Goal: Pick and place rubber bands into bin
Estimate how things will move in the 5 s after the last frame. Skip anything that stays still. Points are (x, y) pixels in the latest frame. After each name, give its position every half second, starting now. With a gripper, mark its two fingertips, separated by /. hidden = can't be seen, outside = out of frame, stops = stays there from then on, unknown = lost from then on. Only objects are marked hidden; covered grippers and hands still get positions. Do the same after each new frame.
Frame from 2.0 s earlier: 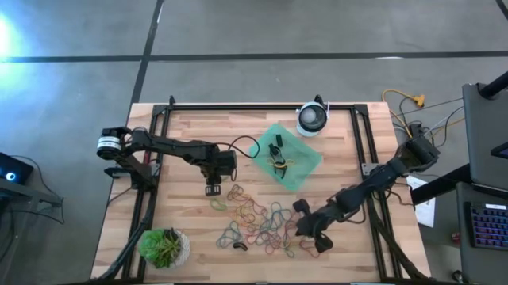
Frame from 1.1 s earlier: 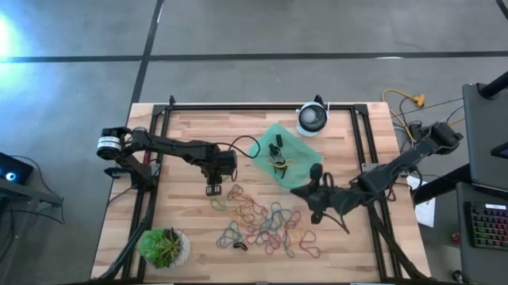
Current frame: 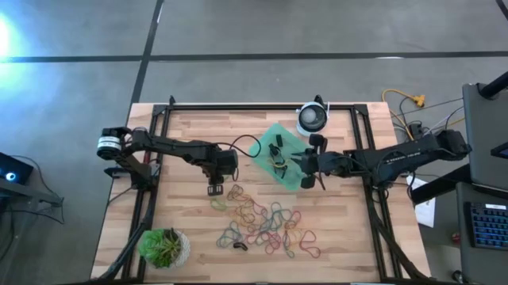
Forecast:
robot's left gripper: (221, 177)/(221, 180) (222, 177)/(222, 180) (221, 178)/(221, 181) (221, 175)/(221, 178) (221, 178)/(221, 178) (236, 168)/(236, 168) (265, 152)/(265, 152) (271, 140)/(271, 140) (274, 144)/(274, 144) (278, 148)/(278, 148) (277, 148)/(277, 148)
robot's right gripper: (291, 158)/(292, 155) (290, 183)/(289, 176) (294, 195)/(293, 190) (295, 197)/(293, 192) (296, 200)/(295, 195) stops

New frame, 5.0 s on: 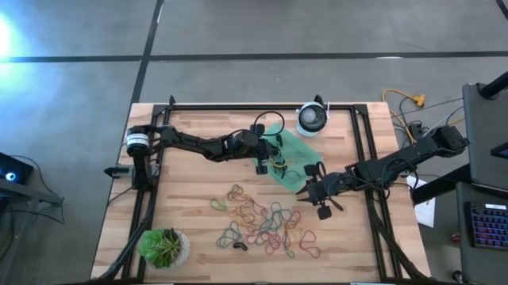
translucent green bin: (285, 157) (285, 157) (285, 157) (285, 157) (283, 158) (274, 162) (264, 169) (265, 168) (269, 163) (275, 160) (275, 160)
black coiled cable: (278, 158) (278, 158) (278, 158) (278, 158) (276, 158) (265, 162) (252, 170) (252, 170) (256, 168) (263, 164) (263, 164)
yellow rubber band: (281, 164) (281, 164) (281, 164) (281, 164) (279, 165) (270, 170) (257, 177) (258, 177) (261, 174) (268, 169) (268, 169)
teal rubber band: (291, 177) (291, 177) (291, 177) (291, 177) (290, 177) (281, 182) (272, 189) (273, 188) (277, 184) (286, 177) (286, 177)
olive green rubber band: (280, 154) (280, 154) (280, 154) (280, 154) (279, 154) (271, 159) (260, 167) (261, 166) (265, 162) (271, 158) (271, 158)
robot's left gripper: (277, 148)/(277, 148) (277, 148)/(277, 148) (277, 148)/(277, 148) (277, 146)/(277, 150) (274, 149)/(274, 154) (251, 165)/(251, 170) (253, 156)/(253, 161) (243, 188)/(242, 193) (255, 178)/(254, 183) (250, 178)/(249, 183) (223, 197)/(222, 202)
robot's right gripper: (298, 200)/(296, 195) (299, 200)/(298, 196) (299, 200)/(298, 196) (299, 200)/(298, 196) (307, 216)/(305, 212) (302, 224)/(300, 221) (297, 223)/(296, 219) (296, 220)/(295, 217) (297, 219)/(296, 216) (301, 218)/(300, 215) (296, 222)/(295, 219)

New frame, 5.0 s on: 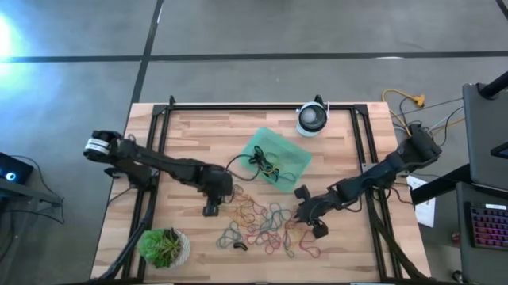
teal rubber band: (282, 218) (282, 218) (282, 218) (282, 217) (282, 216) (281, 212) (283, 194) (283, 166) (283, 159) stops
robot's left gripper: (223, 197)/(222, 202) (224, 203)/(223, 208) (227, 204)/(227, 209) (227, 204)/(226, 209) (227, 204)/(227, 209) (229, 204)/(229, 209) (232, 204)/(231, 209) (233, 204)/(232, 209) (233, 204)/(232, 209) (233, 204)/(232, 209) (225, 203)/(225, 207)
robot's right gripper: (296, 222)/(295, 219) (292, 216)/(291, 213) (289, 220)/(287, 217) (288, 217)/(288, 217) (287, 217)/(287, 217) (285, 207)/(285, 207) (286, 186)/(286, 186) (283, 155)/(283, 155) (284, 151)/(284, 151) (284, 161)/(284, 155) (288, 190)/(286, 183)

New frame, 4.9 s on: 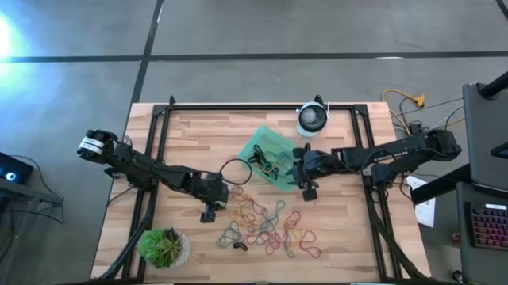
bright green rubber band: (218, 205) (218, 205) hidden hidden (237, 199) (250, 177) (257, 154) (264, 152) (267, 155) stops
robot's left gripper: (225, 203)/(225, 208) (224, 200)/(224, 205) (224, 201)/(224, 205) (225, 203)/(225, 203) (237, 194)/(237, 194) (253, 166)/(253, 166) (256, 139)/(256, 139) (266, 138)/(266, 138) (266, 139)/(267, 141) (265, 139)/(266, 145) (266, 140)/(266, 146)
robot's right gripper: (287, 184)/(285, 177) (292, 209)/(290, 203) (295, 219)/(293, 215) (295, 219)/(293, 215) (295, 219)/(294, 215) (298, 218)/(297, 214) stops

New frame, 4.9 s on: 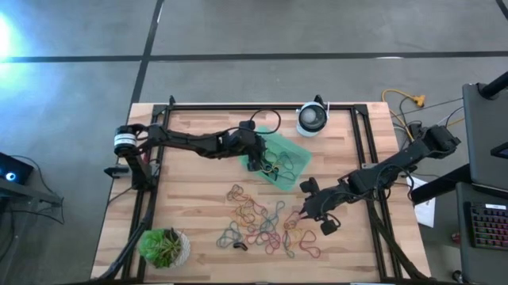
robot's left gripper: (265, 140)/(266, 146) (257, 147)/(257, 153) (243, 187)/(242, 193) (230, 226)/(227, 232) (230, 224)/(227, 230) (235, 210)/(233, 216) stops
robot's right gripper: (301, 218)/(300, 215) (302, 218)/(300, 215) (293, 224)/(291, 220) (283, 226)/(281, 223) (275, 224)/(273, 221) (274, 220)/(273, 217) (274, 217)/(273, 216) (273, 214)/(273, 214) (274, 212)/(274, 211) (289, 211)/(289, 211) (289, 212)/(289, 212)

